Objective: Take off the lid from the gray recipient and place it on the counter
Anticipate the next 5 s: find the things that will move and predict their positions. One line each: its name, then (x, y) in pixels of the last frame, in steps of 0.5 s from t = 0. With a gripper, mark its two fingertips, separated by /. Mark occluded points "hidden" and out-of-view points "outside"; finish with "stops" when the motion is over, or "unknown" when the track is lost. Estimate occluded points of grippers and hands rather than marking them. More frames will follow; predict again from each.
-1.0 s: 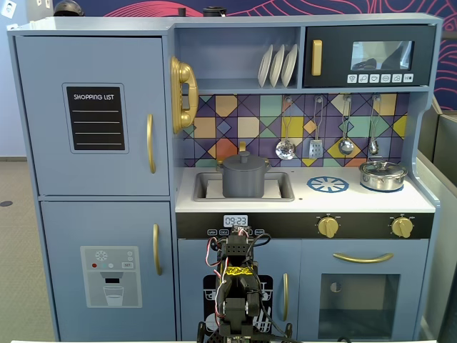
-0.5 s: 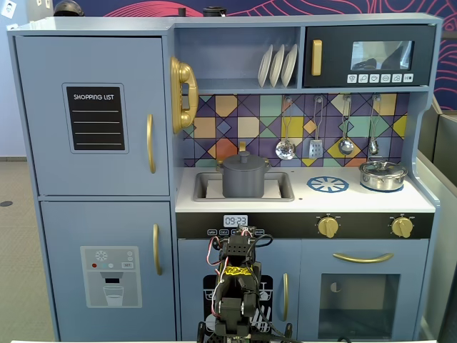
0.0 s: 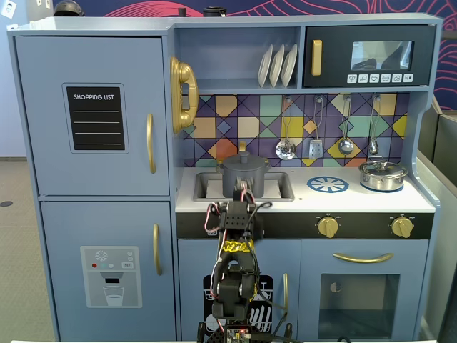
gray pot lid: (244, 161) (244, 161) (244, 161) (244, 161) (244, 161) (244, 155) (272, 150) (302, 161) (319, 181) (322, 189) (322, 194)
black robot gripper: (241, 217)/(251, 217) (240, 185)/(252, 184) (239, 165)/(252, 164) (240, 161)/(250, 160) (241, 156)/(248, 156) (240, 151)/(248, 151) (268, 145)/(276, 146) (298, 155)/(306, 156) (315, 174)/(323, 177) (318, 181)/(327, 184) (318, 186)/(328, 189)

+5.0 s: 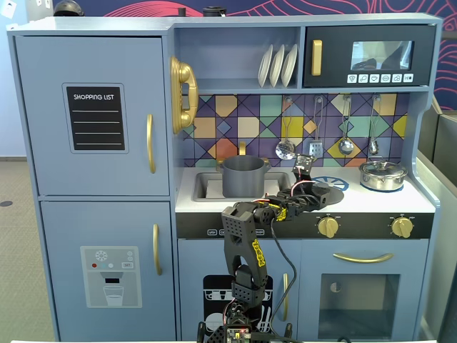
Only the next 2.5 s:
black robot gripper: (318, 186)/(328, 189) (311, 180)/(323, 181) (292, 193)/(303, 192) (252, 233)/(259, 233) (242, 247)/(248, 247) (240, 254)/(244, 254)

